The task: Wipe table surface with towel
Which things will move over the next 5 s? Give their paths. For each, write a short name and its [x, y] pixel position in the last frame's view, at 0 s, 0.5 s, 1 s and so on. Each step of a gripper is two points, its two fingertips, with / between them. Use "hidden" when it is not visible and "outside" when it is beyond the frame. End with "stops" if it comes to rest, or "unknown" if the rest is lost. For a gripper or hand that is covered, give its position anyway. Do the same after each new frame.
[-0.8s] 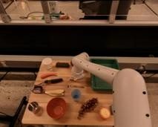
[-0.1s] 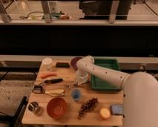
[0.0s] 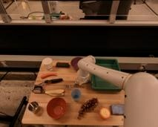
light blue-gray towel: [82, 81] [80, 78] [78, 76] [78, 78] [80, 78] [79, 78] [78, 79] stops
robot's right gripper: [78, 83]/[78, 82] [78, 79]/[78, 78] [74, 77]/[74, 76] [74, 81]/[73, 80] [76, 79]/[75, 79] [76, 80]/[74, 79] [78, 84]/[71, 77] [79, 86]/[70, 75] [79, 86]/[69, 75] [79, 82]/[70, 71] [83, 79]/[74, 66]

